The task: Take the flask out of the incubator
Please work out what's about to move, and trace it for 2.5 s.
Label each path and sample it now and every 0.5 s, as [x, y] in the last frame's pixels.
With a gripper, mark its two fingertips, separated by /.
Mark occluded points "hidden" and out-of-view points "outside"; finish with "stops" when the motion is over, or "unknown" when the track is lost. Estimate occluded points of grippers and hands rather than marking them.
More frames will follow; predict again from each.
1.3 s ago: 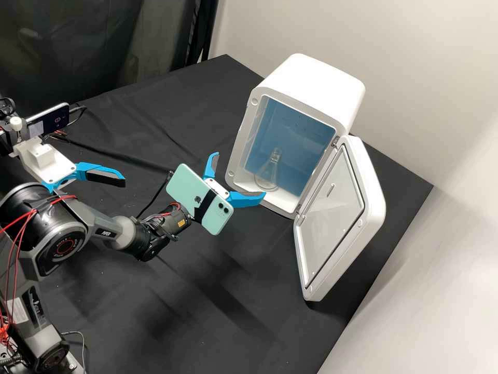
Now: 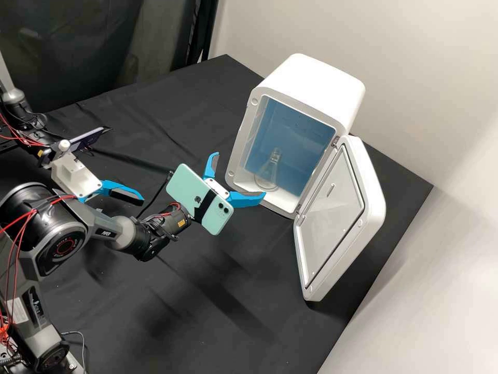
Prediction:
robot's left gripper: [89, 230]/[142, 195] [119, 208]/[159, 174] [149, 193]/[172, 161] [153, 180]/[173, 147] [154, 159]/[174, 127] [142, 169]/[170, 136]

